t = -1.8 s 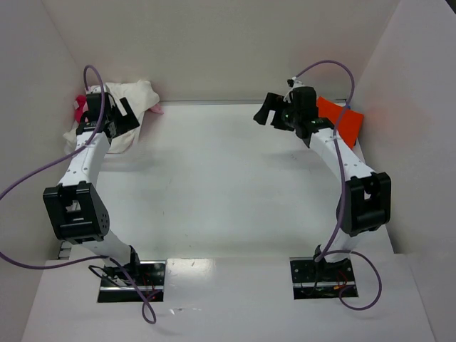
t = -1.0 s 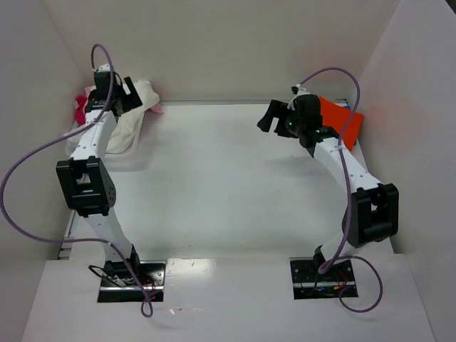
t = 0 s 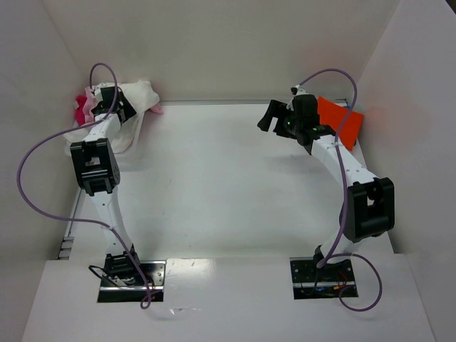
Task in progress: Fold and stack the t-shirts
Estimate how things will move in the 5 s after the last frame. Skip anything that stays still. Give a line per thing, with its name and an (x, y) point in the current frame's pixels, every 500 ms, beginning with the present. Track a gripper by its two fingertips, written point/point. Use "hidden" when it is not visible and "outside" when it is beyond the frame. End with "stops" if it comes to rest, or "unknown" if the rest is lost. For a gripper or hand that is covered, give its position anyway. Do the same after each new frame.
white t-shirt: (118, 116) (118, 116) (119, 108) (213, 116) (234, 170) (228, 182) (219, 170) (208, 159) (204, 157) (202, 157) (205, 134)
robot's left gripper: (112, 124)/(128, 113) (117, 121)/(117, 121) (112, 102)/(112, 102) (218, 64)/(218, 64) (223, 126)/(223, 126) (218, 146)/(218, 146) (208, 120)/(208, 120) (199, 112)/(199, 112) (198, 119)/(198, 119) (193, 118)/(193, 118) (182, 116)/(182, 116)
robot's right gripper: (259, 124)/(278, 130) (259, 124)/(279, 130) (261, 123)/(280, 129) (267, 117)/(286, 123) (291, 118)/(311, 126) (277, 143)/(296, 149) (245, 176)/(263, 179) (240, 191)/(258, 194) (228, 198)/(245, 200) (227, 198)/(236, 199) (236, 172)/(236, 172)

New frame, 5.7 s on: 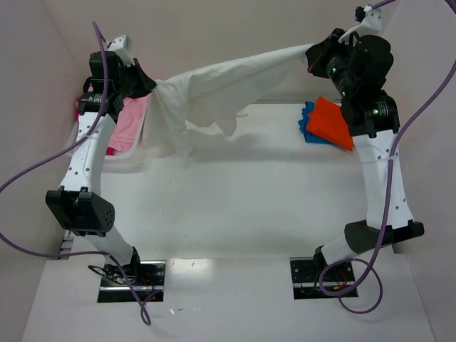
white t-shirt: (209, 95) (212, 109) (200, 117) (201, 139) (206, 146) (195, 128) (188, 119) (203, 149) (223, 186) (231, 201) (231, 202)
robot's left gripper: (155, 83)/(155, 83) (162, 90)/(162, 90) (158, 59)/(158, 59) (197, 89)/(197, 89) (203, 127)/(203, 127) (183, 59)/(183, 59) (179, 51)/(179, 51) (215, 101)/(215, 101) (196, 169)/(214, 175) (204, 168)/(222, 173) (219, 185)/(231, 191)
robot's right gripper: (308, 48)/(308, 48) (309, 52)/(309, 52) (292, 147)/(292, 147) (278, 177)/(290, 181) (273, 158)/(285, 161) (245, 163)/(258, 165) (239, 152)/(255, 153) (259, 132)/(277, 136) (269, 132)/(288, 138) (268, 138)/(286, 144) (268, 146)/(286, 152)

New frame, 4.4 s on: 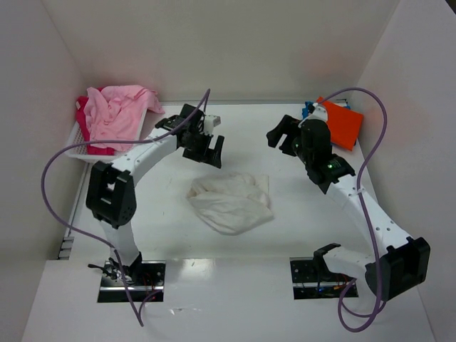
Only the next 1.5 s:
white t-shirt: (231, 201) (231, 202) (234, 204) (217, 139)
robot's left gripper: (202, 161)/(220, 167) (214, 180)/(227, 185) (229, 195)/(229, 195) (197, 57)/(197, 57)
robot's right gripper: (268, 134)/(286, 141) (268, 146)/(286, 152) (272, 146)/(286, 152) (267, 145)/(283, 150)

